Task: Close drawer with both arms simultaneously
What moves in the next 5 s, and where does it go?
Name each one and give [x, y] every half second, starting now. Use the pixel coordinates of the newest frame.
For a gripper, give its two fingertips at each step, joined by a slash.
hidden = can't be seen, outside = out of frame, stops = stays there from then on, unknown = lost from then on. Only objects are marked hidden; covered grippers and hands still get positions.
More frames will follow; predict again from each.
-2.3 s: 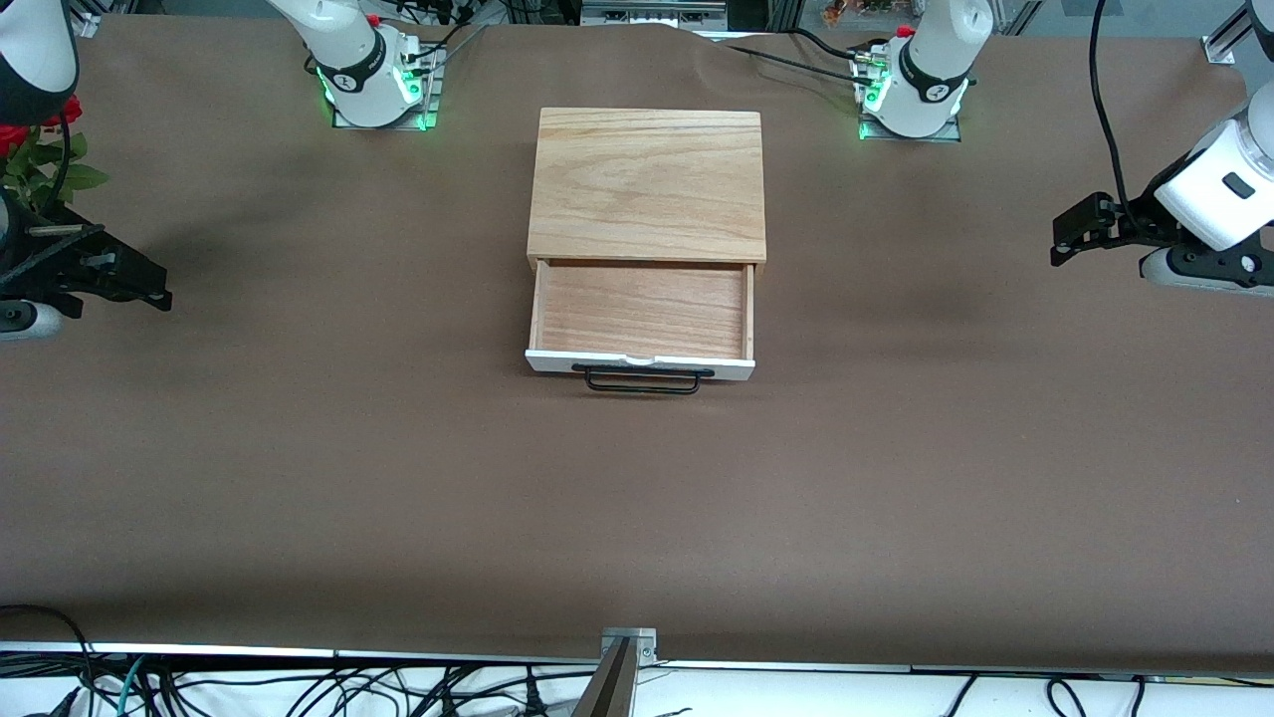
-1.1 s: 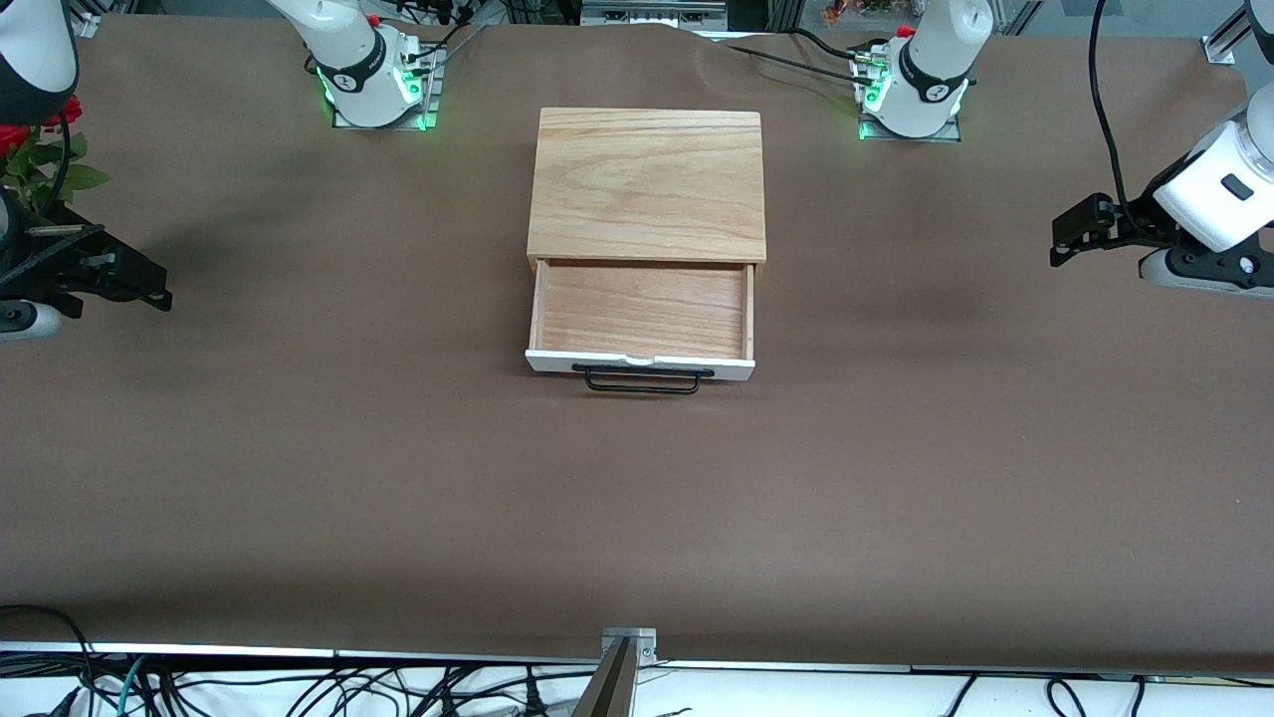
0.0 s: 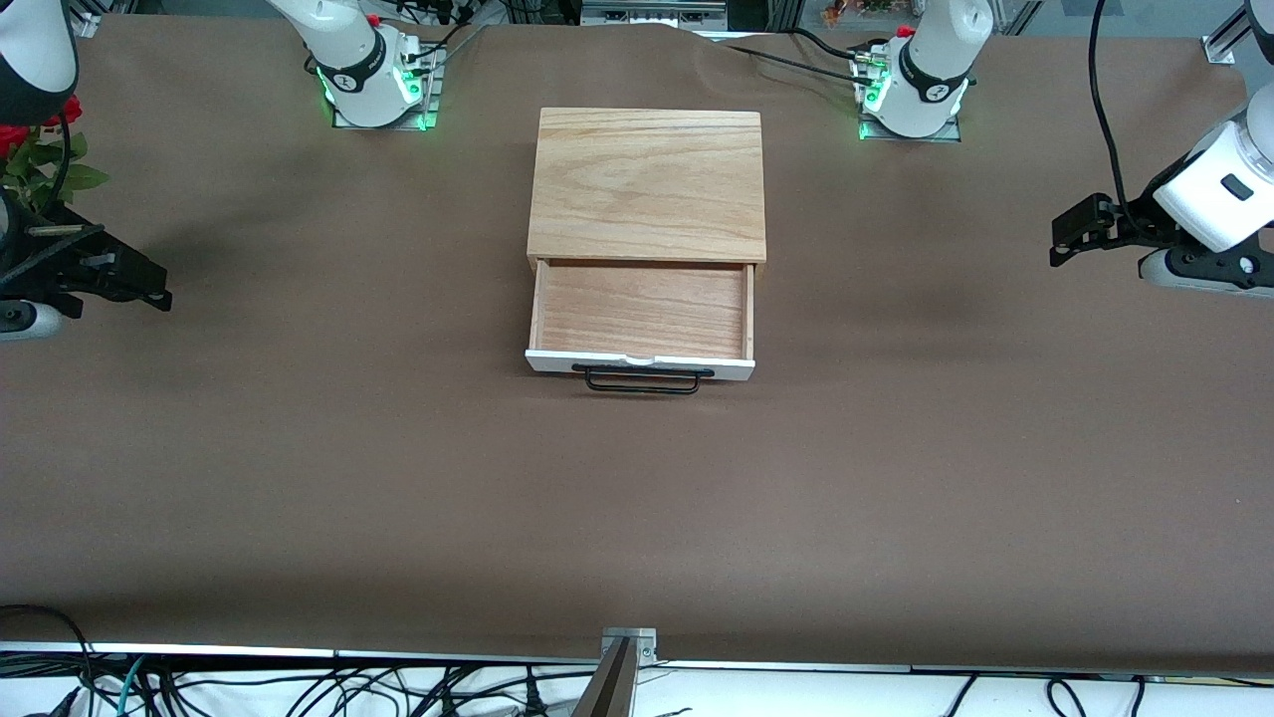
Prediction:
robot's left gripper: [1054, 259]/[1135, 269] [1053, 259]/[1135, 270] [1038, 257]/[1118, 270] [961, 272]/[1027, 291] [846, 338]/[910, 351] [813, 370]/[874, 380] [772, 386]/[829, 395] [717, 390]/[773, 399] [704, 401]/[756, 405] [691, 377]/[742, 382] [693, 359]/[743, 364]
robot's right gripper: [84, 311]/[166, 305] [85, 311]/[167, 305] [138, 341]/[214, 331] [267, 405]/[334, 387] [386, 432]/[445, 412] [469, 436]/[523, 414] [507, 429]/[559, 407] [531, 417]/[581, 393] [541, 395]/[591, 373] [540, 393]/[590, 372] [542, 381]/[592, 360]

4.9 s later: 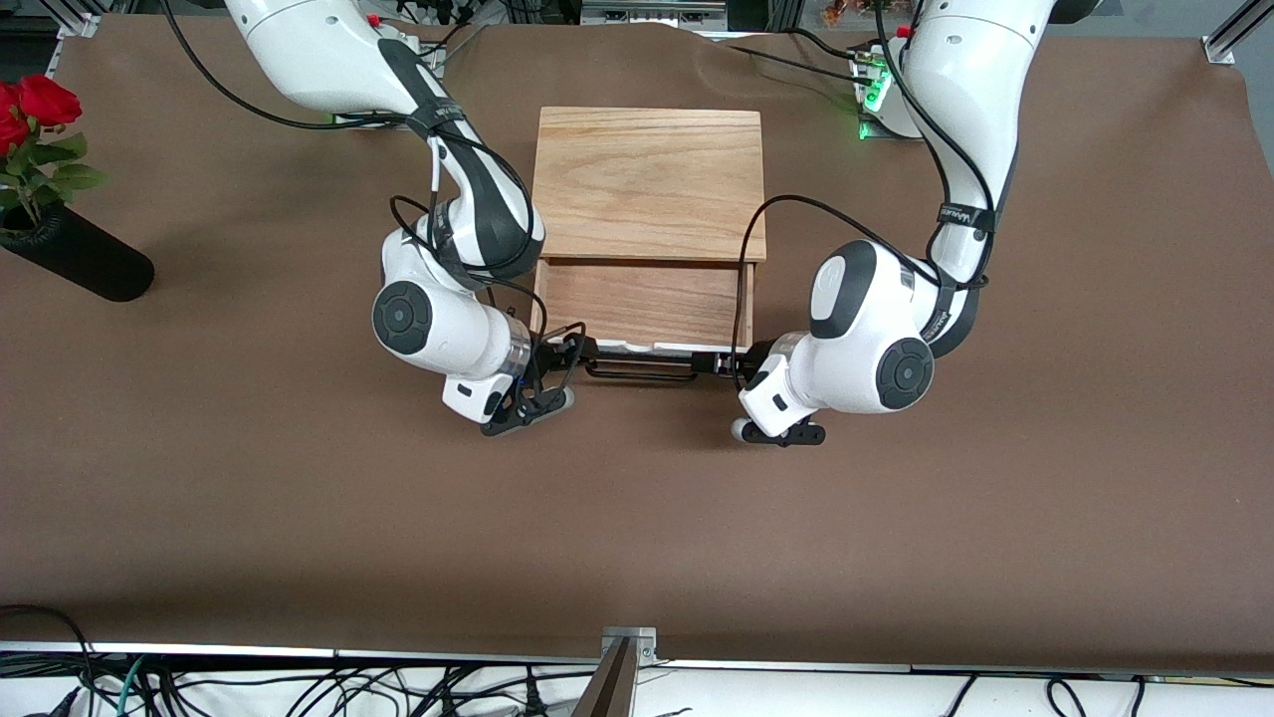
wooden drawer with white front: [643, 311] [643, 290] [645, 266] [645, 247] [645, 235] stops
robot's left gripper: [692, 362]/[743, 367] [697, 335]/[748, 340] [702, 309]/[753, 315] [710, 292]/[761, 298] [705, 281]/[757, 287] [715, 283]/[767, 287] [843, 309]/[901, 318] [978, 244]/[1058, 255] [1036, 236]/[1119, 239] [1061, 240]/[1144, 239] [1057, 248]/[1136, 248]
robot's right gripper: [542, 384]/[592, 363] [545, 364]/[594, 343] [548, 340]/[596, 318] [550, 315]/[597, 293] [551, 299]/[597, 276] [548, 302]/[593, 279] [499, 353]/[548, 327] [402, 398]/[458, 376] [290, 403]/[351, 386] [161, 387]/[243, 371] [68, 345]/[162, 332]

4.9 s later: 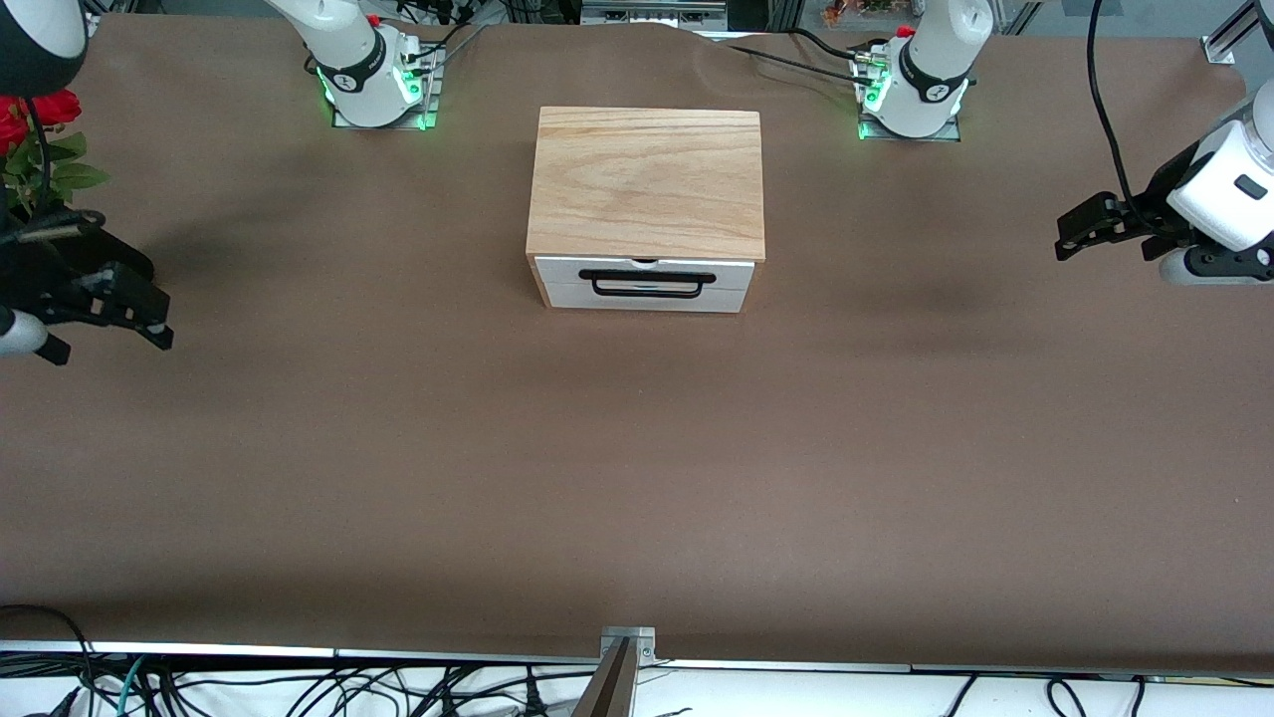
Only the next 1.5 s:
robot's right gripper: [72, 359]/[167, 345] [81, 320]/[172, 308] [110, 308]/[196, 306] [117, 309]/[201, 308]

